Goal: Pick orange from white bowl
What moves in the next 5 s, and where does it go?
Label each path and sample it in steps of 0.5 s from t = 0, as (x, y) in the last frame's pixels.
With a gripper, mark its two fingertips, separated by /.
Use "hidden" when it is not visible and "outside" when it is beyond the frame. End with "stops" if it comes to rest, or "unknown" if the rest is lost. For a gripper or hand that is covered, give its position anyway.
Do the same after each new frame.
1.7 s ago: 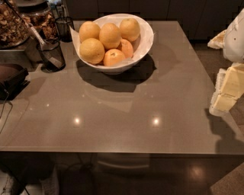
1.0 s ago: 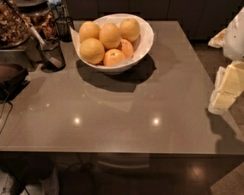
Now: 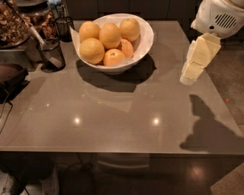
robot gripper: (186, 83)/(186, 74) (170, 66)/(171, 58) (154, 49)/(156, 42) (147, 45)/(150, 39) (132, 36)/(138, 31) (122, 30)/(131, 26) (113, 29)/(125, 24) (103, 29)/(118, 22) (101, 30)/(117, 23) (102, 31)/(118, 25) (104, 34)/(120, 28)

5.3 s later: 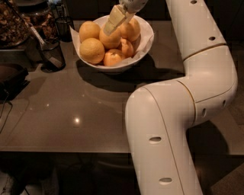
robot gripper: (107, 34)/(121, 28) (108, 36)/(120, 30) (106, 38)/(118, 31) (104, 41)/(117, 33) (103, 42)/(116, 34) stops

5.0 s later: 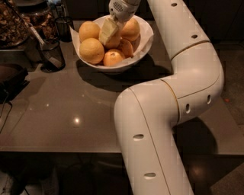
robot gripper: (103, 43)/(116, 35) (103, 43)/(116, 35) (103, 43)/(116, 35) (103, 43)/(116, 35) (103, 43)/(116, 35) (97, 43)/(117, 34) (95, 43)/(117, 34) (97, 44)/(117, 35) (103, 44)/(117, 35) (102, 43)/(116, 34) (100, 41)/(115, 33)

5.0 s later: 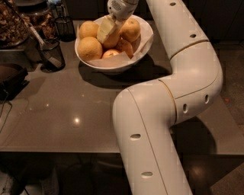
orange: (109, 36) (107, 35) (106, 33) (102, 26) (101, 21) (101, 11) (100, 7) (106, 4) (114, 1) (117, 10) (119, 18)
robot gripper: (100, 41)/(115, 33) (98, 39)/(114, 31) (96, 37)/(112, 29) (92, 29)/(109, 21) (90, 24)/(109, 17) (88, 12)/(110, 5) (87, 8)/(109, 2) (89, 5)/(113, 0) outside (102, 9)/(131, 6) (104, 18)/(134, 15)

